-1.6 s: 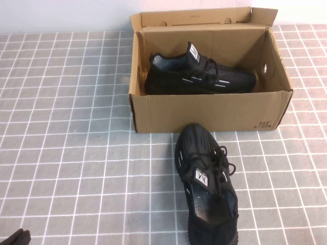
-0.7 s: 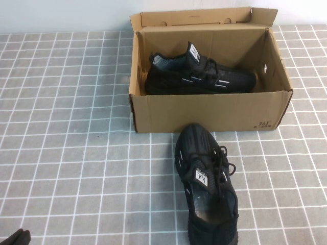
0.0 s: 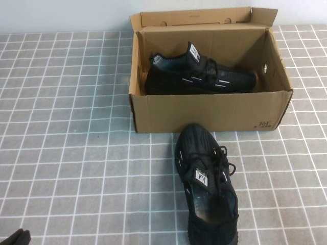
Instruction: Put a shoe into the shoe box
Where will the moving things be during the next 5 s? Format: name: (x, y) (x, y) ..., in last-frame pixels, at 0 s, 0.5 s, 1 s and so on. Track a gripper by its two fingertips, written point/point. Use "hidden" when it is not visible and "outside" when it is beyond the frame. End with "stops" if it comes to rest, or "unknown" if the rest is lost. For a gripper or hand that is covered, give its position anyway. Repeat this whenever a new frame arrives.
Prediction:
black sneaker: (207, 185) (207, 185) (207, 185) (207, 185) (207, 185) (207, 185) (207, 185) (207, 185) (207, 181) (208, 155) (205, 155)
robot's left gripper: (24, 236)/(24, 236) (24, 236)/(24, 236) (24, 236)/(24, 236) (24, 236)/(24, 236) (24, 236)/(24, 236) (24, 236)/(24, 236) (24, 236)/(24, 236) (24, 236)/(24, 236) (24, 236)/(24, 236) (24, 236)/(24, 236) (19, 229)/(19, 229)
robot's right gripper: outside outside (258, 161)/(258, 161) (208, 195)/(217, 179) (197, 192)/(208, 167) (203, 185)/(214, 164) (202, 184)/(212, 162) (206, 176)/(207, 174) (217, 149)/(218, 148) (207, 110)/(207, 109) (203, 110)/(204, 110)

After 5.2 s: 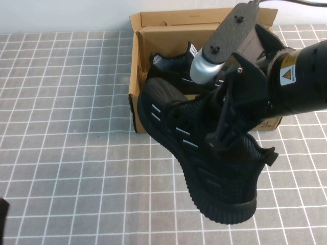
black sneaker: (205, 154) (204, 155) (207, 165) (211, 140) (215, 106) (218, 91) (221, 103) (224, 115) (223, 117) (227, 113) (227, 104)
robot's left gripper: (3, 204)/(3, 204) (23, 200)/(23, 200) (87, 155)/(87, 155) (143, 84)/(143, 84) (153, 36)/(155, 38) (151, 35)/(159, 49) (174, 61)/(179, 81) (188, 77)/(191, 102) (196, 79)/(199, 103) (208, 90)/(210, 115) (206, 103)/(206, 106)
robot's right gripper: (203, 111)/(203, 110) (202, 111)/(202, 111) (203, 118)/(204, 117) (221, 111)/(221, 111) (242, 48)/(243, 47) (202, 68)/(202, 67) (207, 72)/(207, 71) (212, 78)/(212, 77) (212, 82)/(212, 81) (211, 83)/(211, 82) (211, 84)/(211, 84)

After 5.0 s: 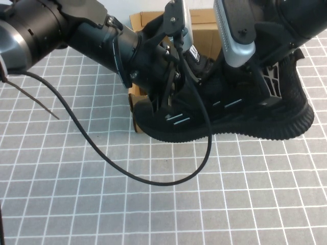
black sneaker: (227, 104) (207, 106) (203, 62) (206, 67) (208, 74) (208, 84) (208, 89) (205, 91) stops
robot's left gripper: (206, 103)/(206, 106) (198, 100)/(198, 101) (195, 57)/(195, 58) (203, 49)/(204, 50) (204, 72)/(204, 73) (209, 85)/(209, 86) (209, 89)/(209, 90) (211, 53)/(214, 76) (212, 15)/(214, 17) outside (41, 78)/(41, 78)
robot's right gripper: (211, 84)/(211, 84) (243, 65)/(252, 52) (317, 56)/(318, 56) outside outside outside outside outside outside outside outside

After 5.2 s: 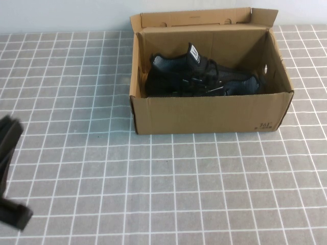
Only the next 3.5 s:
robot's left gripper: (16, 122)/(16, 122) (28, 189)/(28, 189) (33, 195)/(33, 195) (34, 195)/(34, 195) (34, 195)/(34, 195) (34, 195)/(34, 195) (30, 193)/(30, 193) outside

